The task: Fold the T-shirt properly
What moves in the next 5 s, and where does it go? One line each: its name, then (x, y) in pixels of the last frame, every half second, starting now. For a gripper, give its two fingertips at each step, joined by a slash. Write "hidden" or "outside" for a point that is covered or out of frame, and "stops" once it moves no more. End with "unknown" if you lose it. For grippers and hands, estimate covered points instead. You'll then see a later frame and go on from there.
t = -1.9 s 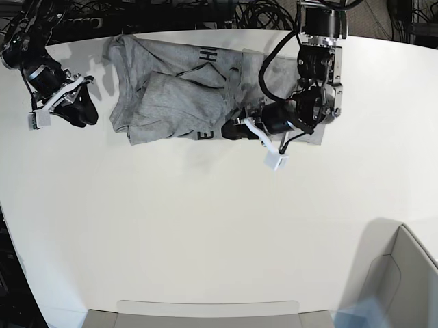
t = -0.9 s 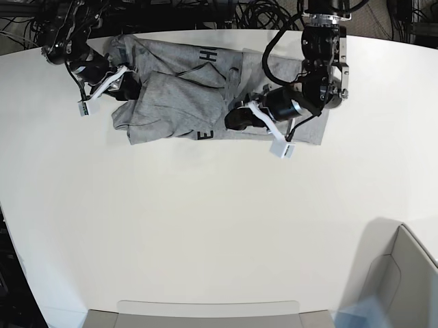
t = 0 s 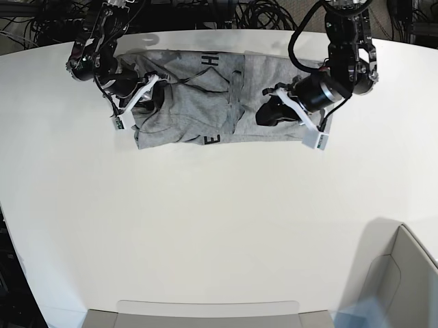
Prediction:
grey T-shirt with black lettering: (223, 97) (220, 104) (193, 117) (171, 127) (185, 124) (201, 124) (209, 124) stops
robot's left gripper: (254, 116)/(253, 115) (286, 117)/(285, 117) (301, 109)/(300, 109) (300, 102)/(299, 102) (300, 96)/(299, 96) (299, 96)/(298, 96) (300, 96)/(299, 96) (299, 87)/(298, 87) (300, 88)/(299, 88) (300, 98)/(299, 98) (300, 102)/(299, 102)
robot's right gripper: (164, 104)/(155, 106) (152, 116)/(151, 116) (117, 138)/(115, 138) (98, 161)/(96, 161) (143, 156)/(141, 157) (196, 154)/(195, 155) (241, 124)/(240, 126) (256, 128)/(249, 140) (281, 144)/(274, 157) (241, 142)/(232, 154) (257, 160)/(251, 171)

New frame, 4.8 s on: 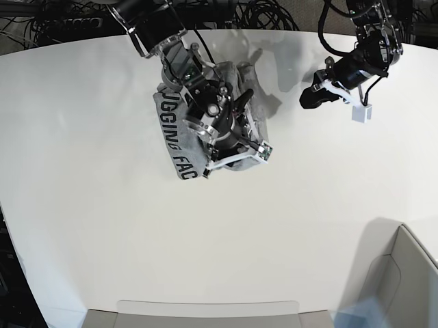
grey T-shirt with black lettering: (210, 121) (210, 121) (215, 118) (216, 118) (217, 118) (217, 117) (217, 118) (217, 121) (218, 123) (222, 128) (225, 132)
robot's left gripper: (300, 102)/(299, 103) (298, 101)/(298, 101) (299, 102)/(298, 102) (300, 120)/(299, 120) (247, 110)/(246, 110) (238, 95)/(237, 95) (257, 94)/(256, 93) (225, 98)/(225, 98) (221, 75)/(221, 75) (247, 101)/(246, 100) (260, 163)/(260, 163)
robot's right gripper: (239, 145)/(231, 156) (263, 152)/(258, 164) (267, 136)/(261, 149) (229, 175)/(217, 186) (162, 140)/(150, 148) (147, 130)/(135, 136) (148, 130)/(136, 136) (143, 156)/(143, 156) (156, 146)/(156, 146) (183, 109)/(183, 109) (213, 86)/(213, 86)

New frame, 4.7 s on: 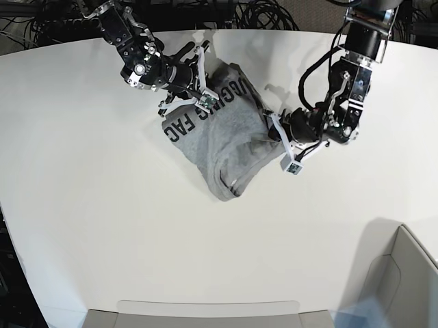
grey T-shirt with black lettering: (224, 131) (225, 133) (227, 134) (228, 136) (236, 157) (237, 164) (238, 166) (257, 171) (326, 169) (335, 163) (335, 163)
robot's left gripper: (270, 128)/(270, 127) (259, 173)/(258, 172) (227, 128)/(227, 128) (214, 84)/(214, 83) (248, 102)/(248, 101) (275, 156)/(274, 156) (236, 164)/(235, 164) (254, 150)/(254, 150) (333, 150)/(333, 150) (347, 159)/(347, 159) (369, 148)/(369, 148)
robot's right gripper: (204, 92)/(204, 92) (198, 99)/(198, 100) (138, 128)/(138, 128) (138, 127)/(138, 127) (138, 122)/(138, 122) (128, 125)/(128, 125) (128, 120)/(128, 120) (129, 121)/(129, 121) (129, 121)/(129, 121) (135, 130)/(135, 130) (152, 107)/(151, 107)

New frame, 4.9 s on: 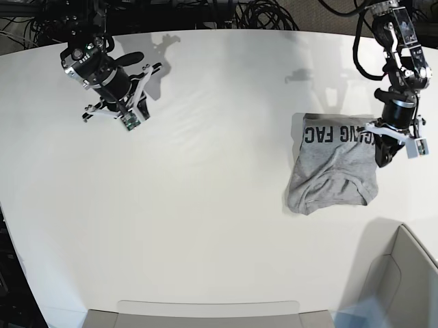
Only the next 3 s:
robot's left gripper: (373, 159)/(372, 159) (360, 105)/(360, 104) (367, 37)/(367, 37) (363, 4)/(362, 4) outside outside outside
robot's right gripper: (142, 118)/(142, 118) (155, 64)/(155, 64) (151, 22)/(150, 22) outside outside outside outside

